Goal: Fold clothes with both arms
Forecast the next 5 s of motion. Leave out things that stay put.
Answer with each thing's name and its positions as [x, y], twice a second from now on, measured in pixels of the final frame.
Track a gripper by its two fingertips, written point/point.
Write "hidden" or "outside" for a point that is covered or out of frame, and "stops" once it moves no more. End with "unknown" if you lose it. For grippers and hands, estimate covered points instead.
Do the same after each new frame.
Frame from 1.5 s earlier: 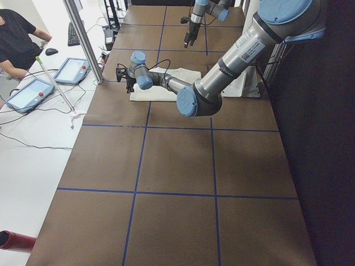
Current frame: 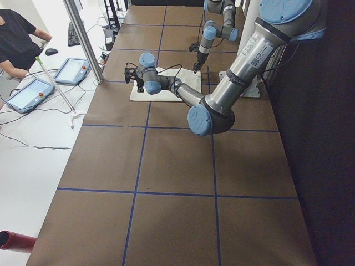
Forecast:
cream cloth garment: [166, 84] [166, 84] [166, 84] [167, 84] [168, 84] [169, 84] [169, 83] stops
robot's left gripper: [139, 92]/[138, 87] [139, 93]/[139, 88] [139, 93]/[139, 88] [142, 91]/[142, 86] [177, 90]/[175, 84] [200, 97]/[196, 90] [205, 100]/[202, 94] [205, 98]/[205, 98] [208, 95]/[208, 94] [213, 78]/[213, 78] [196, 73]/[195, 73]
robot's right gripper: [195, 74]/[199, 70] [196, 75]/[200, 71] [199, 74]/[200, 74] [199, 70]/[199, 70] [201, 68]/[201, 68] [201, 68]/[201, 68] [201, 68]/[201, 68] [201, 68]/[201, 68] [205, 66]/[205, 66] [210, 59]/[210, 59] [194, 53]/[194, 53]

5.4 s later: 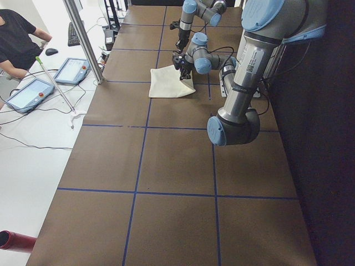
robot's left gripper: [178, 80]/[178, 80] [164, 86]/[164, 86] [159, 91]/[159, 90] [154, 91]/[154, 91] [152, 89]/[151, 85] [158, 92]/[158, 91] [168, 91]/[168, 90] [180, 91]/[180, 91] [194, 90]/[194, 90] [184, 78]/[184, 78] [180, 81]/[180, 81]
robot's right gripper: [179, 54]/[179, 54] [169, 61]/[170, 61] [166, 62]/[166, 62] [163, 66]/[163, 66] [163, 67]/[163, 67] [163, 67]/[163, 67] [163, 67]/[163, 66] [163, 66]/[163, 66] [163, 66]/[163, 66] [161, 66]/[162, 65] [158, 65]/[164, 60]

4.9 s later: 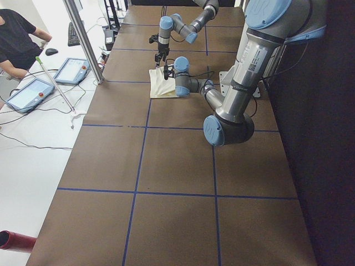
robot's left gripper: [180, 79]/[180, 79] [180, 87]/[180, 87] [181, 94]/[181, 94] [181, 95]/[181, 95] [182, 100]/[182, 100] [180, 104]/[180, 104] [165, 125]/[165, 125] [147, 146]/[147, 145] [152, 147]/[154, 141] [151, 155]/[156, 141] [145, 163]/[152, 145]
robot's right gripper: [159, 66]/[164, 62] [158, 62]/[165, 57] [158, 60]/[165, 55] [158, 59]/[165, 55] [158, 59]/[165, 54] [161, 49]/[166, 45] [165, 27]/[168, 23] [171, 8]/[172, 4] stops

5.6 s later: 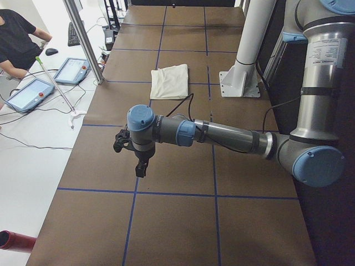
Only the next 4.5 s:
robot's left gripper: [144, 175]/[150, 156] [149, 177]/[155, 158] [149, 180]/[155, 161] [151, 182]/[156, 163] [151, 181]/[156, 162] [151, 181]/[156, 162] [151, 183]/[156, 164] [152, 181]/[157, 162] [155, 179]/[160, 160] [156, 176]/[161, 156]

